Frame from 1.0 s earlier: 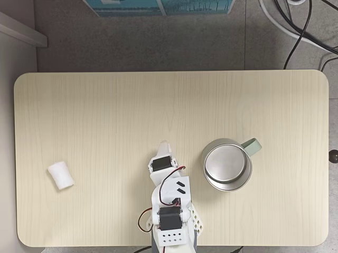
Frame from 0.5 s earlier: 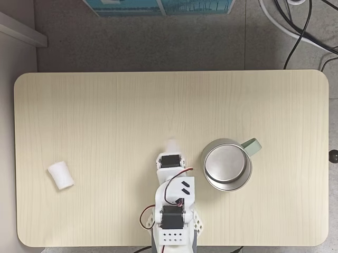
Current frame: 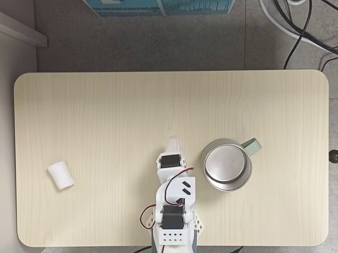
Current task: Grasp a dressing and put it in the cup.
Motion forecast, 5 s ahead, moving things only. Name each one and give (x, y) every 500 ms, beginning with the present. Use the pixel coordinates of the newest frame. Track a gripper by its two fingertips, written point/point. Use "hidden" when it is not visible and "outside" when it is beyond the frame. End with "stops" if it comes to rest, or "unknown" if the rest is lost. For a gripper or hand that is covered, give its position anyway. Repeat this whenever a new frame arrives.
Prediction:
white gauze dressing roll: (61, 176) (61, 176) (61, 176) (61, 176) (61, 176) (61, 176) (62, 174) (53, 182) (83, 138) (157, 124) (225, 146)
white robot gripper: (174, 136)/(174, 138) (155, 134)/(158, 137) (103, 155)/(106, 161) (79, 162)/(70, 181) (70, 161)/(60, 188) (67, 162)/(60, 186) (66, 169)/(60, 183) (57, 179)/(50, 189) (83, 134)/(86, 142) (156, 117)/(159, 126) (225, 139)/(224, 148)

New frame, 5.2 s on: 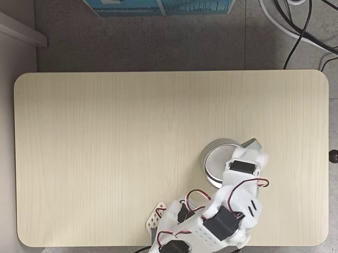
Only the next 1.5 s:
white gauze dressing roll: (250, 158) (241, 160) (232, 162) (224, 164)
white robot gripper: (251, 151)/(249, 160) (241, 148)/(243, 162) (231, 146)/(238, 165) (223, 143)/(234, 167)

